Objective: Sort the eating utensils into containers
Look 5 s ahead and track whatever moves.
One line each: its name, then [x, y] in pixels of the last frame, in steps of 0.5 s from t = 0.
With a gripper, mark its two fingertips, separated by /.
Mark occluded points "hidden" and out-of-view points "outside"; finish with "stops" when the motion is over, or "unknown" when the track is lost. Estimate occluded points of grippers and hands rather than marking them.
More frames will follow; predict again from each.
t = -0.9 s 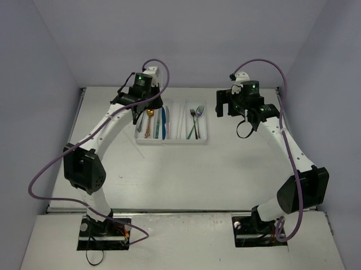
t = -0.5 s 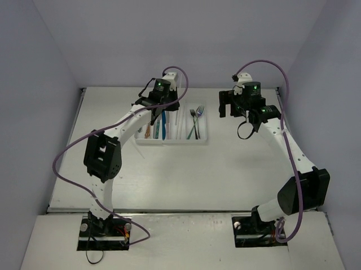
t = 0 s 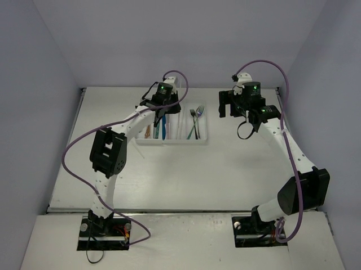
white chopstick: [179, 105] [178, 114] [178, 118] [179, 121] stops
white chopstick: [131, 142] [131, 142] [131, 142] [131, 142] [131, 142] [131, 142] [131, 142] [131, 142] [131, 142] hidden [156, 150]
robot's left gripper: [178, 109]/[179, 108] [176, 114]/[177, 114] [175, 119]/[177, 119] [171, 115]/[180, 115] [122, 88]/[132, 95] [126, 121]/[125, 131] [128, 133]/[124, 142] [130, 138]/[125, 144] [125, 149]/[124, 150] [133, 158]/[132, 159] [160, 149]/[160, 151]

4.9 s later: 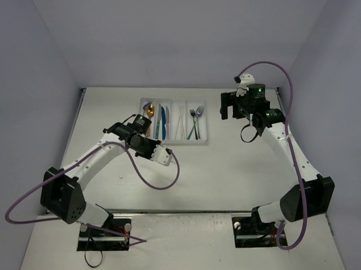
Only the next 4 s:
white chopstick: [153, 155] [166, 134] [171, 118] [174, 115] [175, 117] [176, 120] [177, 122] stops
robot's left gripper: [153, 153]/[153, 154] [170, 134]/[171, 135] [174, 116]/[175, 116] [176, 108]/[177, 108] [175, 113]/[176, 113] [176, 117]/[178, 117] [173, 121]/[182, 120] [153, 94]/[171, 96] [105, 124]/[126, 126]
robot's right gripper: [221, 110]/[242, 106] [223, 110]/[244, 106] [226, 108]/[248, 106] [228, 108]/[250, 107] [228, 110]/[249, 108] [229, 110]/[250, 108] [228, 110]/[249, 108] [229, 109]/[251, 106] [227, 120]/[247, 118]

